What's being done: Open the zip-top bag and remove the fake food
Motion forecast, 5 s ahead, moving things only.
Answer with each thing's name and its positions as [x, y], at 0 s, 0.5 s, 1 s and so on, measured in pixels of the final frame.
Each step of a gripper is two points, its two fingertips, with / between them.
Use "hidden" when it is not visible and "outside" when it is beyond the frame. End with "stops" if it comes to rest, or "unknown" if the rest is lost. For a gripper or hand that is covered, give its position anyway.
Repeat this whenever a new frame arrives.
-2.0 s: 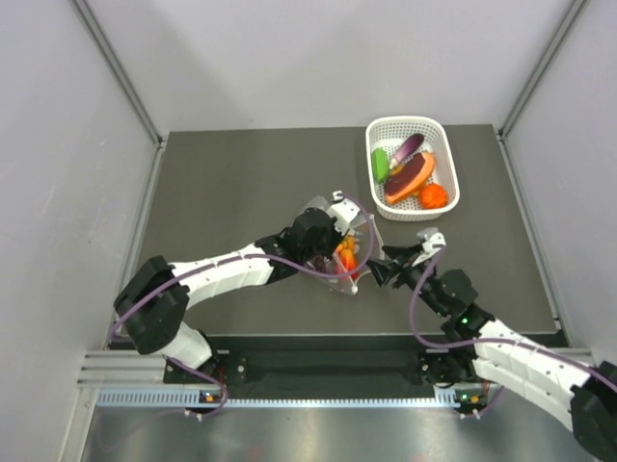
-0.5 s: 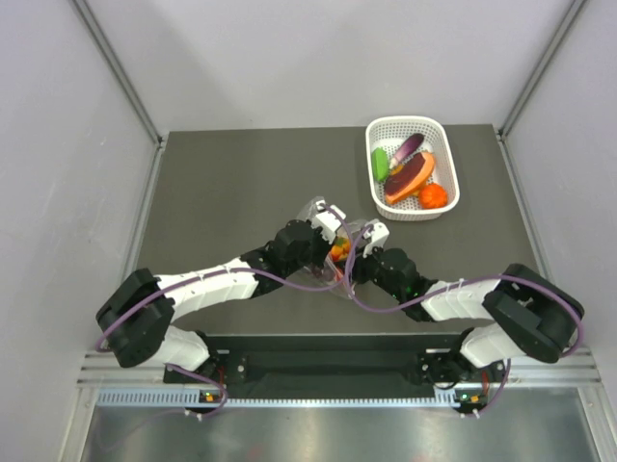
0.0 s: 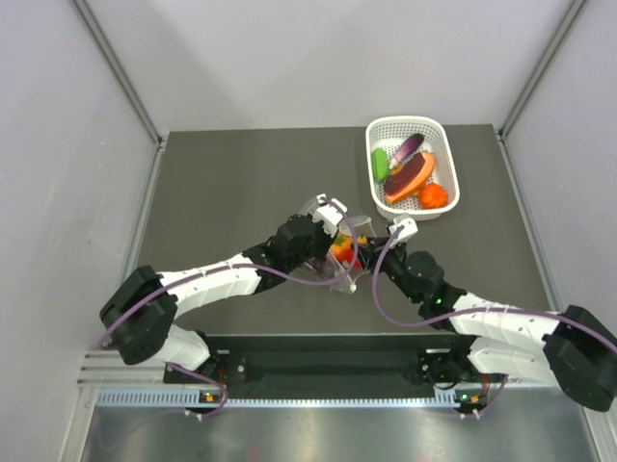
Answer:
clear polka-dot zip-top bag: [335, 245] [335, 239] [336, 236] [336, 236] [336, 235] [333, 235] [331, 235] [329, 236] [326, 237] [323, 237] [321, 236]
red-yellow fake apple: [359, 254] [381, 220] [395, 182] [395, 183] [394, 197] stops
orange-red fake tomato: [340, 246] [338, 240] [336, 236] [335, 235] [335, 234] [332, 233] stops
dark purple fake grapes: [320, 265] [315, 257] [313, 252] [312, 251] [311, 251] [308, 252] stops
robot's left gripper: [335, 234]/[335, 234] [332, 215]/[332, 215] [333, 214]/[333, 214] [334, 213]/[334, 213] [331, 213]/[331, 213] [326, 215]/[326, 215] stops
robot's right gripper: [354, 242]/[364, 238] [382, 193]/[392, 191] [397, 158]/[406, 158] [391, 160]/[416, 161] [392, 171]/[419, 171] [367, 194]/[389, 182] [350, 222]/[359, 212] [340, 232]/[349, 222] [327, 232]/[341, 218] [323, 236]/[339, 220] [323, 229]/[333, 219]

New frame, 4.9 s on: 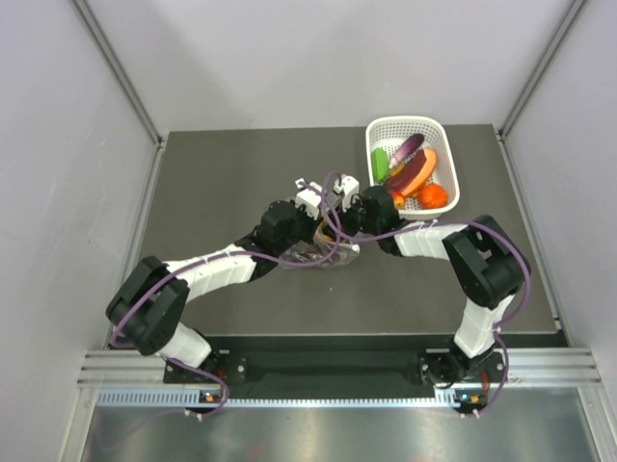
orange-red fake tomato: [329, 231] [333, 231] [341, 228] [350, 218] [369, 204] [381, 165] [394, 143] [411, 153] [419, 145] [424, 140] [424, 140]
robot's right gripper: [323, 230]/[334, 219] [331, 230]/[340, 223] [342, 231]/[351, 224] [346, 215]/[355, 208] [370, 200]/[382, 194] [382, 154]/[394, 150] [388, 126]/[402, 126] [382, 126]/[413, 126] [376, 162]/[405, 156] [362, 206]/[379, 195] [348, 217]/[354, 207]

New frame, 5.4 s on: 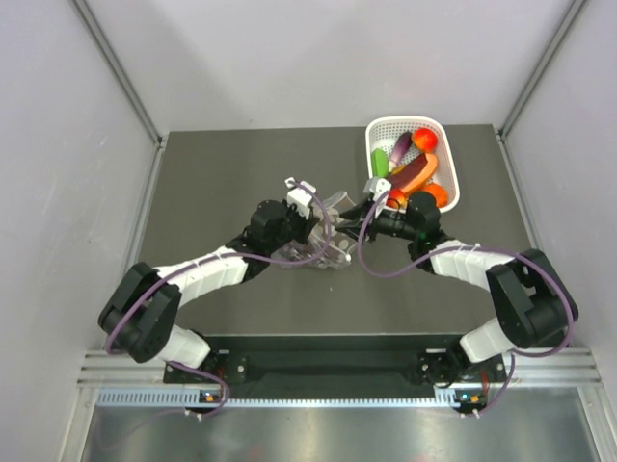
clear polka-dot zip-top bag: [320, 234] [318, 236] [316, 238] [314, 241] [314, 240] [314, 239] [320, 235] [328, 235] [332, 240] [339, 246] [345, 247]
dark purple fake grapes: [298, 250] [299, 251] [300, 251] [302, 251] [308, 250] [316, 248] [327, 239] [336, 236] [337, 236] [341, 238] [350, 235]
fake peach: hidden hidden hidden [308, 226] [310, 225] [314, 224] [327, 220] [339, 217] [341, 223] hidden hidden
robot's left gripper: [318, 218]/[318, 218] [316, 220]/[316, 220] [314, 221]/[314, 221] [313, 221]/[313, 221] [313, 223]/[313, 223] [312, 222]/[312, 222] [313, 223]/[313, 223] [315, 223]/[315, 223] [318, 223]/[318, 223] [324, 223]/[324, 223] [331, 223]/[331, 223]
robot's right gripper: [335, 226]/[338, 216] [326, 242]/[328, 234] [315, 262]/[319, 245] [312, 275]/[314, 251] [305, 275]/[310, 255] [313, 260]/[313, 259] [331, 243]/[332, 242] [343, 238]/[344, 237] [341, 240]/[342, 239] [341, 247]/[342, 246] [351, 237]/[352, 236]

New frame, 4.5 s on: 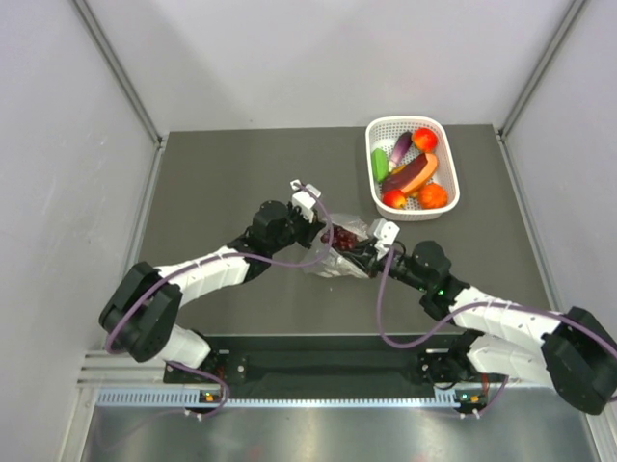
clear polka-dot zip-top bag: [338, 246] [345, 247] [349, 245] [354, 246] [362, 241] [365, 238] [361, 230] [355, 225] [343, 220] [339, 204] [339, 193]
dark purple fake grapes: [340, 238] [349, 235] [342, 203] [346, 191] [357, 184] [369, 176] [369, 154] [373, 141] [401, 143] [411, 149] [404, 155]
fake peach: hidden hidden [353, 231] [358, 235] [364, 238] [365, 237] [362, 233] [360, 231] [343, 224] [326, 217] [317, 216]
robot's left gripper: [323, 223]/[323, 223] [332, 223]/[332, 223] [324, 218]/[324, 218] [324, 219]/[324, 219] [330, 216]/[330, 216] [328, 214]/[328, 214] [328, 214]/[328, 214] [323, 215]/[323, 215] [308, 207]/[308, 207] [304, 179]/[304, 179] [313, 180]/[313, 180]
robot's right gripper: [340, 248]/[341, 246] [352, 239]/[353, 237] [346, 202]/[347, 200] [352, 186]/[354, 186] [366, 183]/[367, 182] [376, 178]/[377, 178] [377, 159]/[378, 158] [369, 149]/[370, 149] [411, 139]/[412, 139] [413, 144]/[415, 144] [410, 137]/[433, 144]

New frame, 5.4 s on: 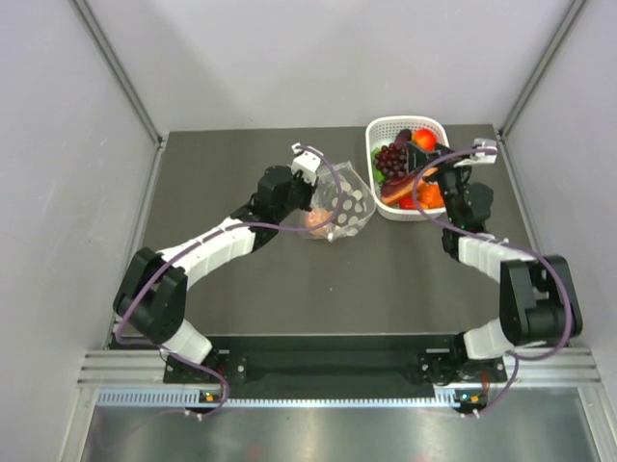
clear polka-dot zip-top bag: [338, 202] [336, 208] [336, 210] [331, 209] [324, 211] [317, 219] [319, 226] [321, 227] [318, 223] stops
fake peach: [318, 221] [321, 221] [322, 222] [317, 225] [308, 227] [298, 228] [298, 230] [298, 230] [293, 229] [291, 227] [292, 223]
robot's left gripper: [316, 185]/[316, 185] [317, 193]/[317, 193] [317, 196]/[317, 196] [316, 199]/[316, 199] [315, 199]/[315, 199] [311, 208]/[311, 208] [338, 213]/[338, 213] [336, 215]/[336, 215] [314, 204]/[329, 214] [278, 198]/[304, 207] [274, 215]/[292, 217]
robot's right gripper: [408, 143]/[434, 144] [355, 190]/[361, 178] [330, 209]/[334, 199] [324, 207]/[334, 199] [312, 214]/[328, 200] [301, 229]/[315, 212] [309, 238]/[322, 223] [306, 236]/[319, 223] [303, 233]/[318, 220] [303, 231]/[320, 218] [304, 228]/[320, 216]

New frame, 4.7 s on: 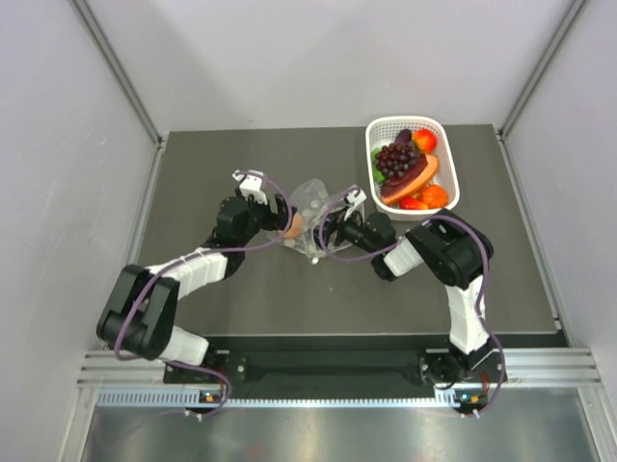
clear polka-dot zip-top bag: [318, 221] [317, 219] [315, 219] [313, 218] [311, 219] [310, 220] [310, 224] [311, 224] [307, 220] [301, 215] [298, 214]
fake peach: [291, 225] [292, 221] [295, 220] [300, 219] [305, 223] [306, 224] [317, 232] [325, 229] [350, 206] [398, 174] [417, 159]
robot's left gripper: [270, 203]/[295, 208] [282, 211]/[290, 212] [290, 209]/[292, 209] [292, 208]/[293, 209] [293, 210]/[294, 210] [293, 210]/[294, 211] [287, 216]/[288, 216] [285, 215]/[285, 215] [278, 212]/[278, 212] [268, 205]/[268, 205] [264, 206]/[264, 206]
robot's right gripper: [304, 229]/[321, 216] [302, 227]/[318, 214] [296, 228]/[310, 213] [289, 227]/[306, 212] [285, 226]/[305, 212] [287, 223]/[302, 214] [305, 234]/[321, 224] [317, 232]/[333, 220] [339, 210]/[356, 199] [397, 170]/[415, 169] [415, 148]/[434, 153]

